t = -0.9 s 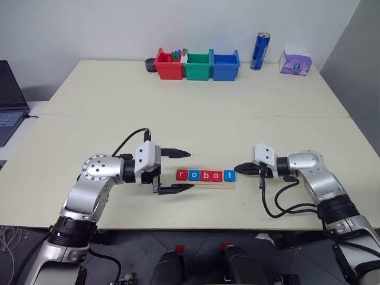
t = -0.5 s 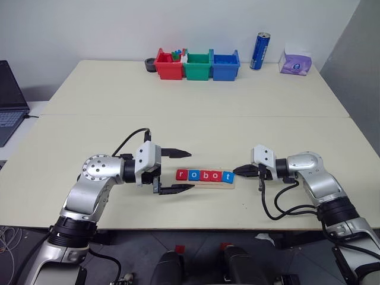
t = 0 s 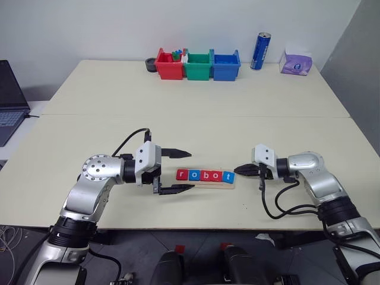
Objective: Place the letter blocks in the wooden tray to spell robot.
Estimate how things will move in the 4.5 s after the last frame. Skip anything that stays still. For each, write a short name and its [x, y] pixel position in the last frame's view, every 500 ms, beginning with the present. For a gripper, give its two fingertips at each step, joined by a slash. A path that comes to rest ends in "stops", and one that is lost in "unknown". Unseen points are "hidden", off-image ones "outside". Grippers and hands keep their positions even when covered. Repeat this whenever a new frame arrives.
left gripper: [192, 155]/[195, 185] [192, 156]/[195, 186] [191, 157]/[194, 187] [191, 158]/[194, 188] [191, 159]/[194, 190] [192, 160]/[194, 191] [187, 160]/[190, 191] [164, 164]/[168, 192] [148, 171]/[154, 199] [149, 169]/[156, 195]
right gripper: [234, 170]/[234, 171] [237, 174]/[237, 176] [233, 174]/[233, 175] [231, 175]/[231, 177] [228, 180]/[228, 181] [227, 181]/[227, 182] [230, 177]/[230, 182] [241, 166]/[240, 186] [242, 168]/[241, 193] [242, 170]/[240, 194]

